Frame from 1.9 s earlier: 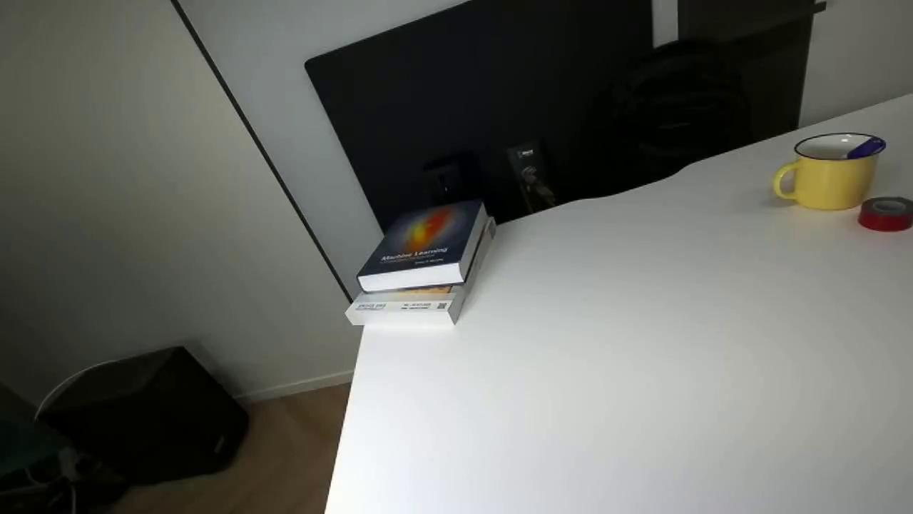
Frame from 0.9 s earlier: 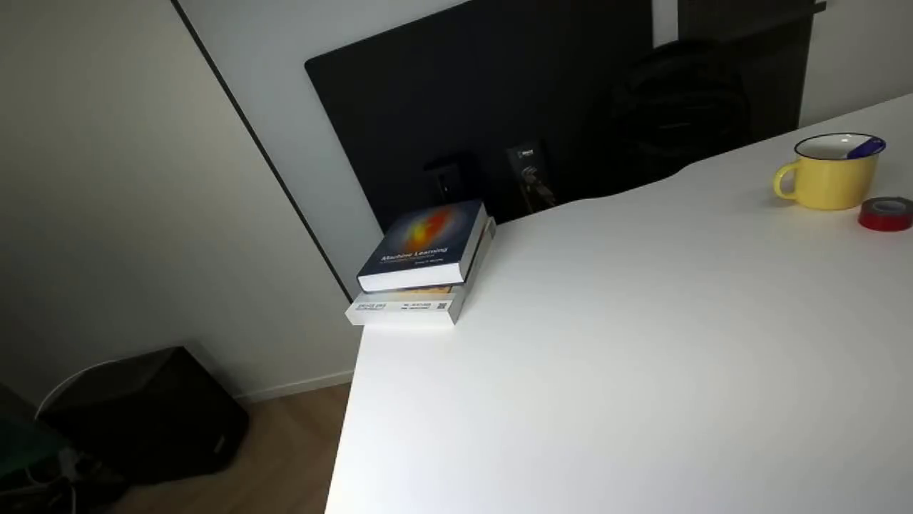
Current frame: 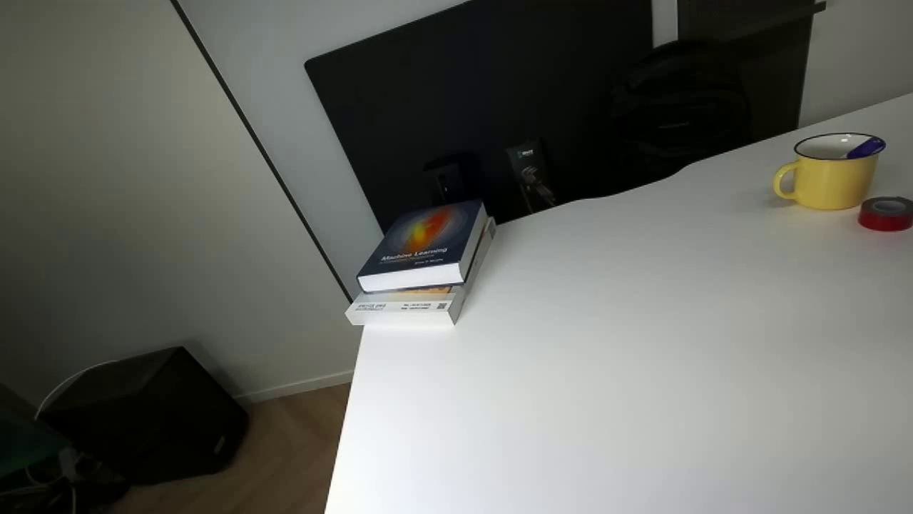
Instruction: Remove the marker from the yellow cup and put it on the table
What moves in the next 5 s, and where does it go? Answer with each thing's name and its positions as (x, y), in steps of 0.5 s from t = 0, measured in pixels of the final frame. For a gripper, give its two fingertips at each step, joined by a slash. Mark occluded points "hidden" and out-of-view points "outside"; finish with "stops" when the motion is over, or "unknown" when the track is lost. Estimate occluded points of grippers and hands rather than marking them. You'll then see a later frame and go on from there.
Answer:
gripper: outside outside outside outside outside outside outside/(911, 138) outside/(885, 147) outside/(869, 155) outside/(861, 143) outside/(872, 141)

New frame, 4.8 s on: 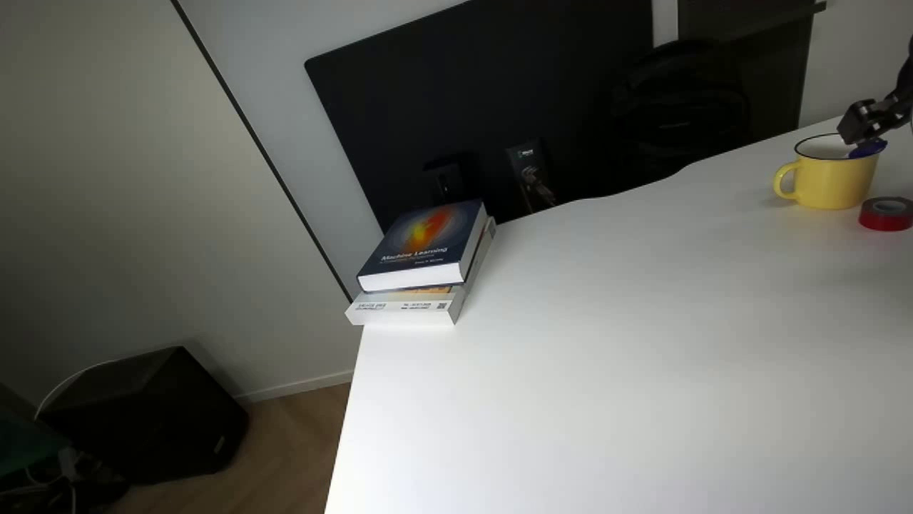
white marker with blue cap: (849, 158) (853, 156) (847, 154) (837, 154) (835, 151) (834, 151) (831, 149) (815, 131) (799, 113) (771, 116) (726, 179)
yellow cup: (832, 171) (832, 171) (829, 171) (820, 168) (813, 168) (813, 168) (812, 168) (806, 166) (799, 164) stops
gripper: outside/(864, 140) outside/(884, 141) (902, 139)/(899, 140) (909, 135)/(864, 150) outside/(846, 144) (894, 130)/(843, 148) (863, 141)/(848, 147) (854, 136)/(841, 141) (835, 99)/(822, 104) (802, 84)/(789, 89) (749, 162)/(739, 165)

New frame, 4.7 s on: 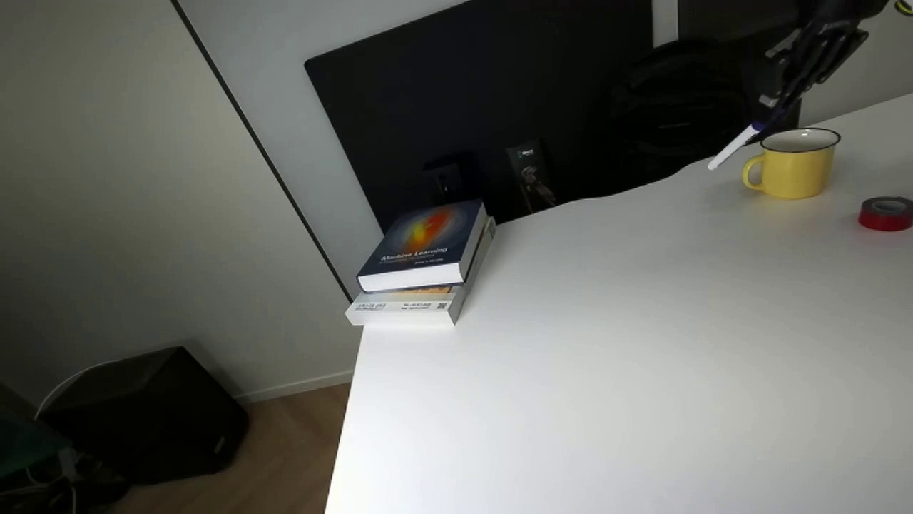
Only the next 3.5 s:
white marker with blue cap: (746, 136) (714, 215) (765, 271) (772, 288) (779, 305) stops
gripper: (777, 114)/(765, 118) (744, 196)/(734, 197) (806, 255)/(794, 253) (850, 281)/(838, 279) (853, 287)/(825, 285) (866, 245)/(814, 258) (876, 182)/(811, 210) (905, 160)/(831, 195)

